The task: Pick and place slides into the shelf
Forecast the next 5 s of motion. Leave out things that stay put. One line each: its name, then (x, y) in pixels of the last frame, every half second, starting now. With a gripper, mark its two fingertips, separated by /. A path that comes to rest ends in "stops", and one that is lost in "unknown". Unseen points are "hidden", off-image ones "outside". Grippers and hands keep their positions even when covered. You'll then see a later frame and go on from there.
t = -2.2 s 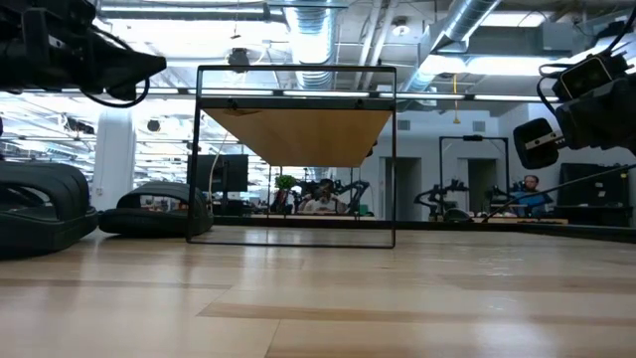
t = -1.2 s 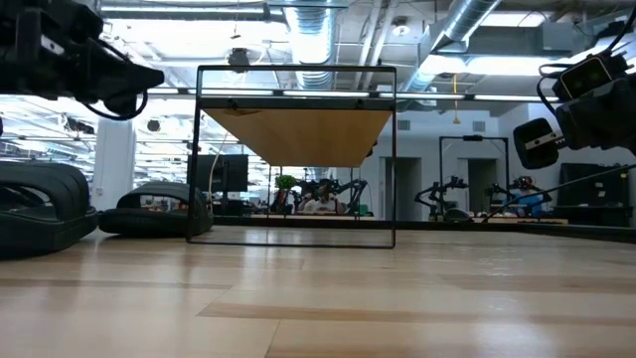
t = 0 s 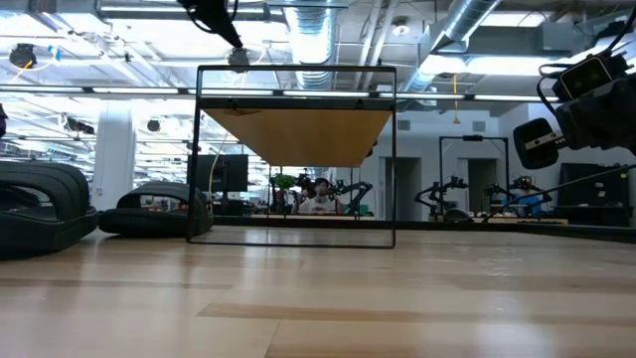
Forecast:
robot's left gripper: (240, 48)/(240, 48) (233, 87)/(233, 87) (235, 114)/(235, 114) (244, 140)/(244, 140) (251, 140)/(251, 140) (254, 138)/(254, 138) (255, 136)/(255, 136) (253, 139)/(253, 139) (259, 135)/(259, 135) (256, 137)/(256, 137) (256, 148)/(256, 148)

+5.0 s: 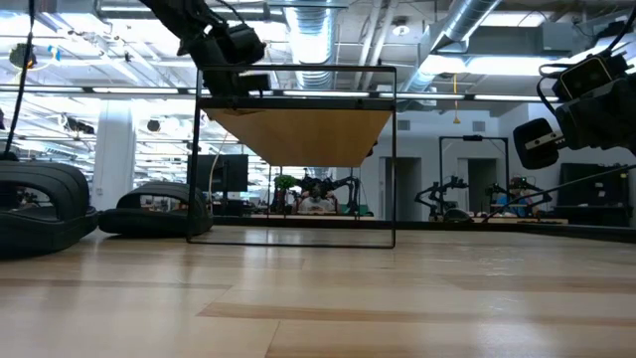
robot's left gripper: (256, 148)/(256, 148) (252, 165)/(252, 165) (255, 149)/(255, 149) (260, 145)/(260, 145) (259, 143)/(259, 143) (260, 144)/(260, 144) (247, 138)/(247, 138) (246, 94)/(246, 94) (247, 111)/(247, 111) (256, 133)/(256, 133) (257, 134)/(257, 134)

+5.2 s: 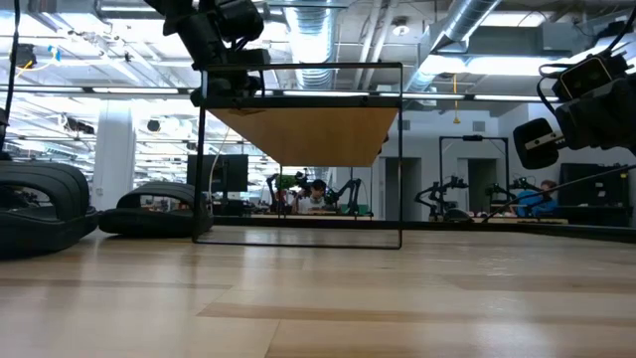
robot's left gripper: (257, 134)/(257, 134) (251, 124)/(251, 124) (188, 66)/(188, 66) (121, 92)/(121, 92) (74, 117)/(74, 117) (65, 43)/(65, 43) (94, 69)/(94, 69) (17, 99)/(17, 99) (52, 132)/(52, 132) (87, 138)/(87, 138) (105, 117)/(105, 117)

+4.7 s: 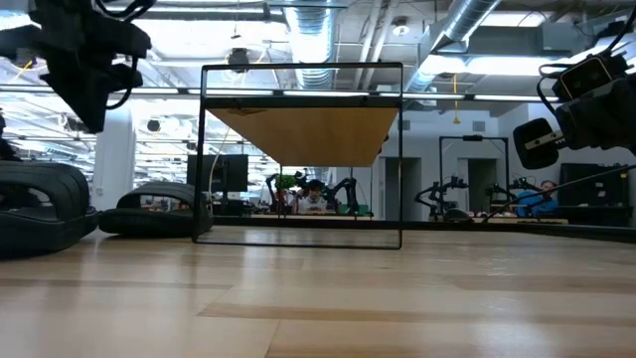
robot's left gripper: (98, 130)/(98, 130) (124, 119)/(124, 119) (128, 132)/(124, 132) (120, 143)/(107, 140) (100, 146)/(91, 139) (109, 153)/(100, 147) (145, 166)/(138, 167) (176, 169)/(173, 167) (178, 193)/(176, 188) (194, 195)/(189, 191) (199, 199)/(192, 196)

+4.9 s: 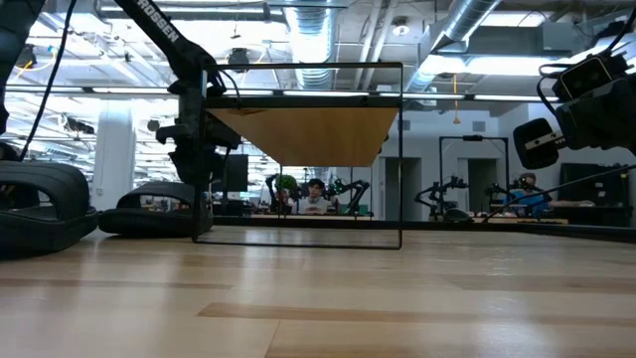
black slide sandal: (155, 210) (155, 210) (155, 210) (155, 210) (155, 209) (155, 207) (153, 206) (164, 198) (166, 179) (148, 147) (172, 82)
robot's left gripper: (200, 196)/(193, 192) (197, 204)/(190, 202) (199, 204)/(192, 202) (203, 204)/(197, 202) (193, 218)/(186, 217) (190, 218)/(189, 218) (186, 198)/(186, 198) (189, 172)/(189, 172) (196, 140)/(196, 140) (167, 104)/(167, 104) (168, 45)/(168, 45)

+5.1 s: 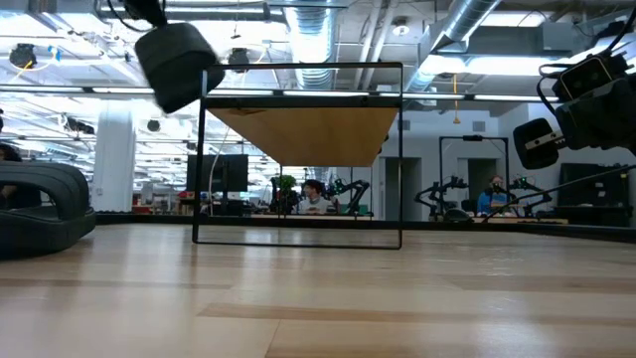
black slide sandal: (179, 68) (225, 33) (183, 91) (141, 149) (109, 198) (119, 208) stops
robot's left gripper: (170, 32)/(170, 32) (176, 17)/(176, 17) (163, 4)/(163, 4) outside (149, 6)/(149, 6) (141, 47)/(141, 47) (136, 98)/(137, 96) (115, 128)/(113, 129) (111, 137)/(105, 135) (129, 166)/(124, 164) (127, 185)/(124, 183)

